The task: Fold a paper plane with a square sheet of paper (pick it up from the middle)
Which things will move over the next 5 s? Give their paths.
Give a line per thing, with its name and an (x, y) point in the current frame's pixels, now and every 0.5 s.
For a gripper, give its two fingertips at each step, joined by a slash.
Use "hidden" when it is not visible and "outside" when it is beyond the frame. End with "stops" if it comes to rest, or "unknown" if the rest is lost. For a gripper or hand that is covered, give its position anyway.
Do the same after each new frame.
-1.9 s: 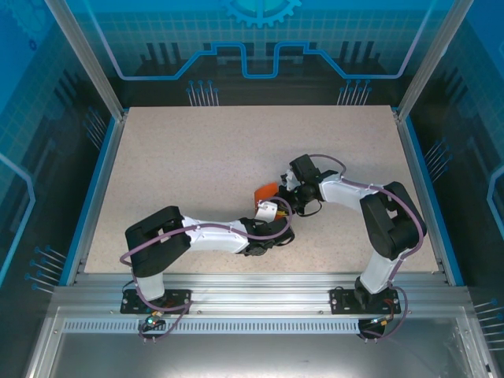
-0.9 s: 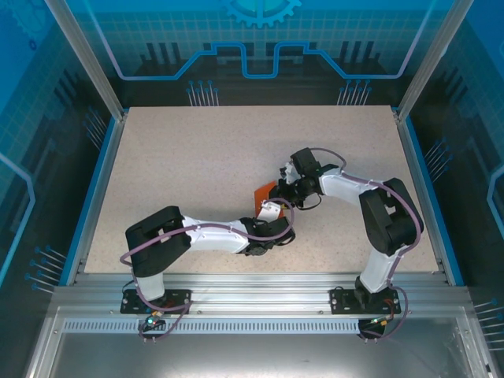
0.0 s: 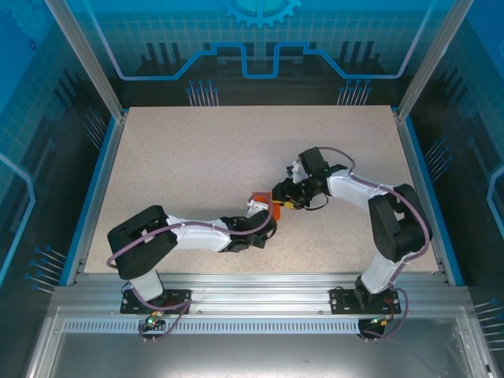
robot's right gripper: (272, 200)/(280, 204) (277, 205)/(279, 206) (262, 211)/(264, 212) (262, 212)/(264, 213) (262, 211)/(264, 212) (262, 211)/(264, 212) (268, 203)/(271, 204) (262, 215)/(264, 215) (256, 216)/(259, 217) stops

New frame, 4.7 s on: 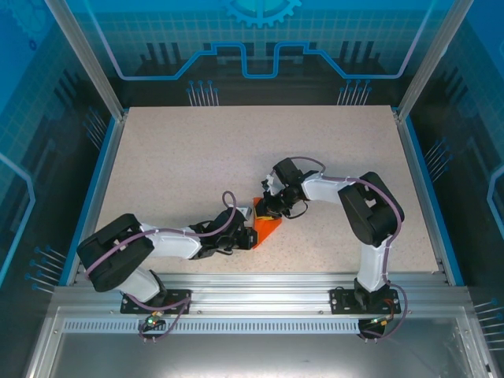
robot's left gripper: (254, 237)/(256, 237) (255, 240)/(257, 240) (259, 242)/(259, 242) (257, 243)/(263, 245) (238, 232)/(244, 232) (244, 237)/(255, 236) (258, 235)/(264, 234) (263, 232)/(264, 232) (260, 235)/(261, 235) stops

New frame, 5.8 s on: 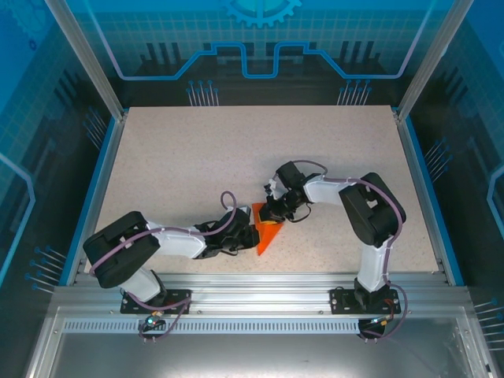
robot's left gripper: (257, 238)/(257, 238) (257, 238)/(258, 238) (258, 240)/(261, 240) (260, 245)/(263, 245) (258, 248)/(263, 248) (258, 245)/(262, 244) (263, 246)/(264, 246) (267, 246)/(267, 246) (262, 251)/(265, 251) (256, 241)/(262, 240) (271, 237)/(275, 237)

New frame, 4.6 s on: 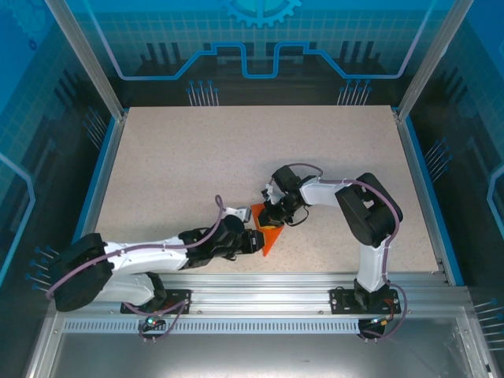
robot's left gripper: (258, 239)/(264, 239) (271, 238)/(274, 238) (268, 242)/(270, 242) (269, 243)/(272, 243) (269, 248)/(273, 248) (272, 249)/(274, 248) (271, 250)/(275, 250) (271, 254)/(274, 253) (262, 252)/(265, 252) (251, 237)/(254, 236) (275, 240)/(277, 241)

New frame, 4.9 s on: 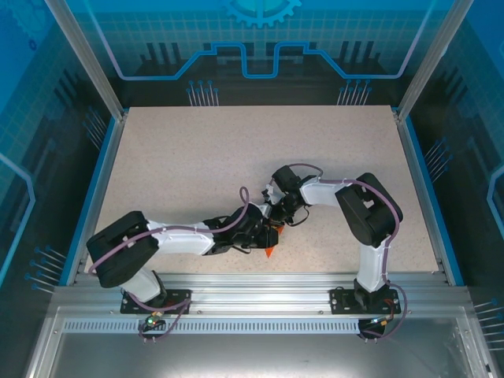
robot's left gripper: (275, 238)/(278, 238) (276, 239)/(278, 239) (271, 246)/(272, 247) (269, 246)/(270, 246) (272, 247)/(272, 247) (272, 247)/(272, 247) (271, 247)/(272, 247) (271, 247)/(272, 247) (271, 247)/(272, 247) (271, 247)/(272, 247) (253, 222)/(261, 221)
robot's right gripper: (260, 227)/(262, 228) (261, 227)/(262, 227) (261, 227)/(262, 227) (261, 227)/(262, 227) (268, 208)/(270, 209) (265, 225)/(266, 226) (264, 217)/(265, 217) (263, 211)/(265, 211) (261, 199)/(263, 200) (273, 180)/(276, 181) (279, 205)/(281, 206)

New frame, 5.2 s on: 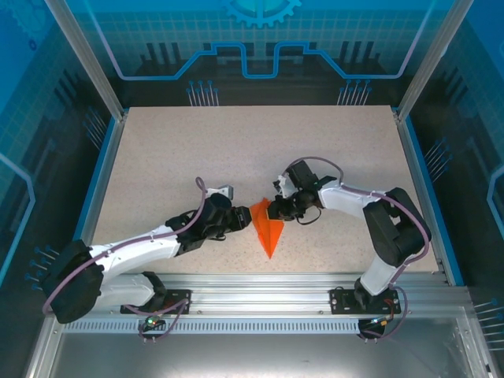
robot's left gripper: (241, 216)/(249, 214) (247, 214)/(252, 213) (260, 217)/(261, 217) stops
robot's right gripper: (268, 218)/(271, 218) (263, 229)/(265, 229) (263, 228)/(265, 229) (265, 233)/(267, 234) (265, 238)/(267, 239) (262, 244)/(265, 244) (262, 247)/(265, 248) (258, 252)/(260, 253) (256, 255)/(259, 255) (258, 259)/(260, 259) (266, 252)/(269, 253)

